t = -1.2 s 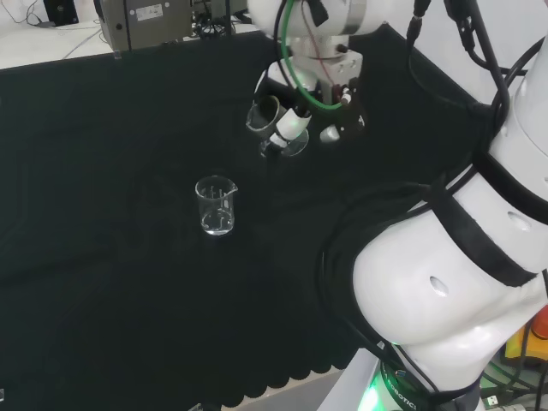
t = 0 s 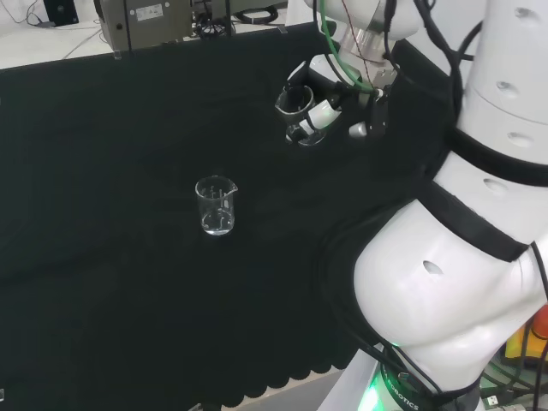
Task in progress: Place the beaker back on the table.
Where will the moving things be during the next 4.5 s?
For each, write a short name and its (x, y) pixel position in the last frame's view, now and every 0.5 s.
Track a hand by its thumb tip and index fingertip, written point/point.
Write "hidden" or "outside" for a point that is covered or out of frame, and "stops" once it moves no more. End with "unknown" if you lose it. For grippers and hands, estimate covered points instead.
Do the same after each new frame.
clear glass beaker: (301, 116) (275, 121) (261, 129) (255, 137) (252, 143) (250, 146) (249, 150) (246, 152) (241, 152) (241, 152)
white and black robot hand: (290, 138)/(284, 92) (266, 141)/(258, 100) (254, 148)/(246, 108) (248, 154)/(240, 116) (245, 160)/(237, 122) (243, 163)/(236, 126) (241, 166)/(234, 129) (241, 165)/(228, 129) (239, 161)/(217, 126) (239, 155)/(215, 118)

